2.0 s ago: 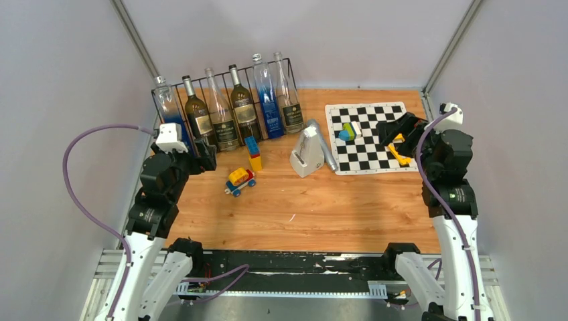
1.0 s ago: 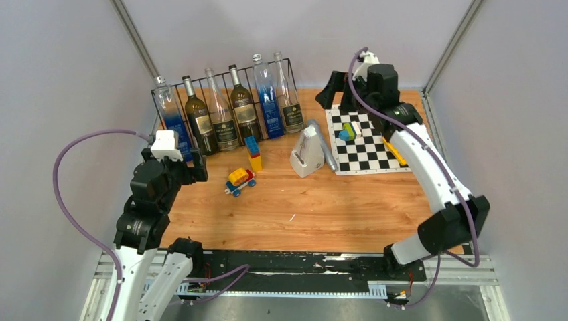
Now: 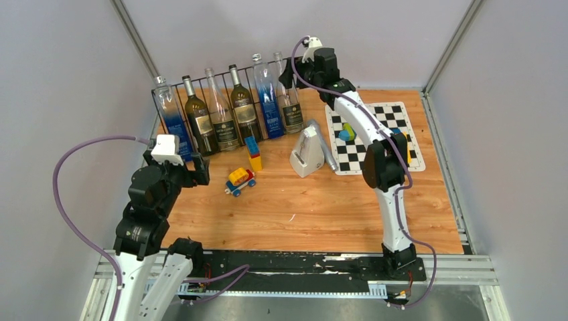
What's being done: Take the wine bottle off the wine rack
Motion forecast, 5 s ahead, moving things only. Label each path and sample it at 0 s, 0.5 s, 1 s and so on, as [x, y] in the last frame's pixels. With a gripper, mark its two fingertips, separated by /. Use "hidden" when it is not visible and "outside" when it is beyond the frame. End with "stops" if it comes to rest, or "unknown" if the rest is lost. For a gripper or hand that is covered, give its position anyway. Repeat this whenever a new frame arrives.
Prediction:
clear glass bottle with black label: [288, 98] [288, 98] [288, 98] [288, 98] [288, 98] [288, 99] [291, 101] [293, 103] [292, 102] [289, 103] [282, 113]
robot's right gripper: [281, 78]/[297, 76] [275, 75]/[288, 72] [276, 77]/[289, 73] [276, 78]/[287, 74] [275, 78]/[286, 73] [278, 79]/[288, 74] [284, 84]/[295, 79] [287, 88]/[297, 83] [285, 90]/[295, 84] [279, 85]/[290, 78] [269, 90]/[280, 83]

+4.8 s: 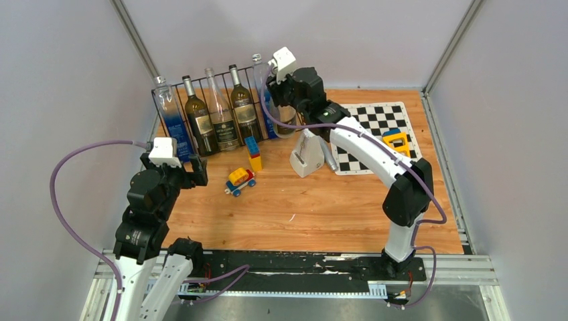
clear glass bottle with black label: [283, 106] [281, 128] [284, 150] [304, 167] [327, 174] [365, 169] [378, 170] [386, 170] stops
robot's right gripper: [271, 86]/[282, 79] [267, 107]/[277, 100] [273, 132]/[283, 124] [298, 150]/[309, 143] [323, 156]/[335, 151] [364, 148]/[376, 149] [383, 149]/[395, 151] [391, 149]/[403, 153] [390, 148]/[406, 153] [385, 138]/[415, 147] [390, 95]/[425, 103]

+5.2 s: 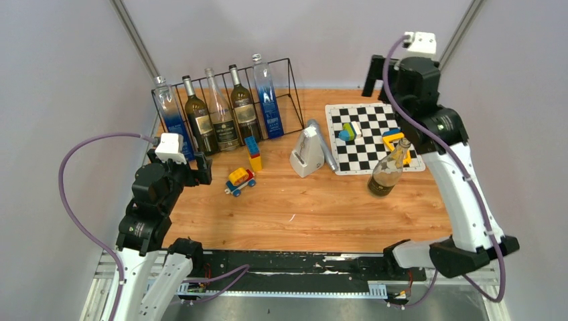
square blue glass bottle: [267, 98] [267, 98] [267, 98] [267, 98] [267, 98] [267, 98] [265, 97] [265, 99] [270, 103] [273, 110] [274, 129]
robot's right gripper: [370, 78]/[406, 82] [289, 84]/[316, 78] [265, 89]/[289, 83] [255, 94]/[277, 85] [255, 97]/[275, 88] [258, 95]/[275, 87] [257, 94]/[271, 87] [259, 97]/[272, 90] [265, 101]/[279, 94] [265, 108]/[279, 101] [262, 131]/[276, 121]

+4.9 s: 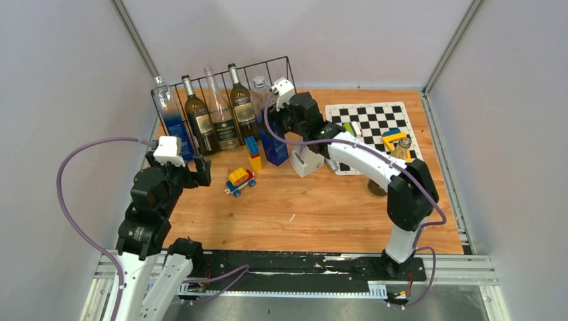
square blue glass bottle: [269, 122] [291, 148] [336, 161] [352, 161] [363, 158] [365, 162] [365, 164] [359, 168] stops
robot's left gripper: [181, 158]/[209, 160] [186, 158]/[214, 160] [224, 141]/[246, 149] [244, 136]/[264, 147] [241, 137]/[261, 148] [240, 140]/[260, 151] [239, 140]/[260, 151] [238, 142]/[259, 153] [236, 142]/[257, 153] [226, 147]/[249, 157] [208, 155]/[234, 161]
robot's right gripper: [261, 123]/[275, 115] [282, 149]/[297, 138] [326, 162]/[344, 156] [343, 160]/[362, 159] [354, 154]/[373, 156] [355, 160]/[374, 161] [356, 161]/[374, 163] [348, 161]/[372, 163] [347, 160]/[375, 162] [348, 144]/[378, 147] [349, 117]/[382, 118]

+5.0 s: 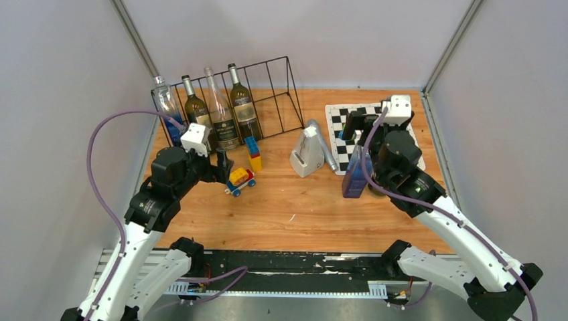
robot's left gripper: [206, 155]/[232, 161] [186, 162]/[215, 165] [175, 169]/[205, 170] stops
robot's right gripper: [348, 114]/[382, 114] [308, 84]/[341, 77] [255, 90]/[280, 82] [244, 107]/[267, 100] [237, 108]/[259, 101] [238, 117]/[258, 109] [238, 115]/[256, 108] [240, 119]/[259, 112] [237, 116]/[258, 106] [233, 109]/[252, 100] [237, 112]/[255, 103]

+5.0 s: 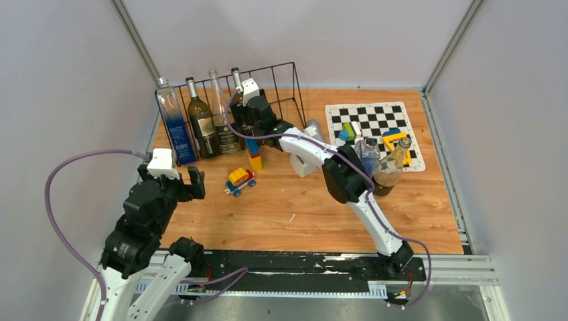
robot's left gripper: [173, 171]/[203, 172] [173, 171]/[203, 172] [173, 171]/[203, 172] [178, 157]/[208, 158] [196, 113]/[223, 110] [217, 87]/[237, 85] [225, 80]/[243, 80] [233, 85]/[245, 85] [240, 84]/[247, 85] stops
robot's right gripper: [237, 112]/[255, 104] [237, 112]/[255, 104] [238, 111]/[255, 104] [240, 115]/[257, 106] [241, 117]/[257, 108] [241, 118]/[257, 108] [241, 118]/[257, 108] [241, 118]/[257, 109] [240, 118]/[256, 109] [241, 119]/[258, 109] [243, 110]/[266, 95]

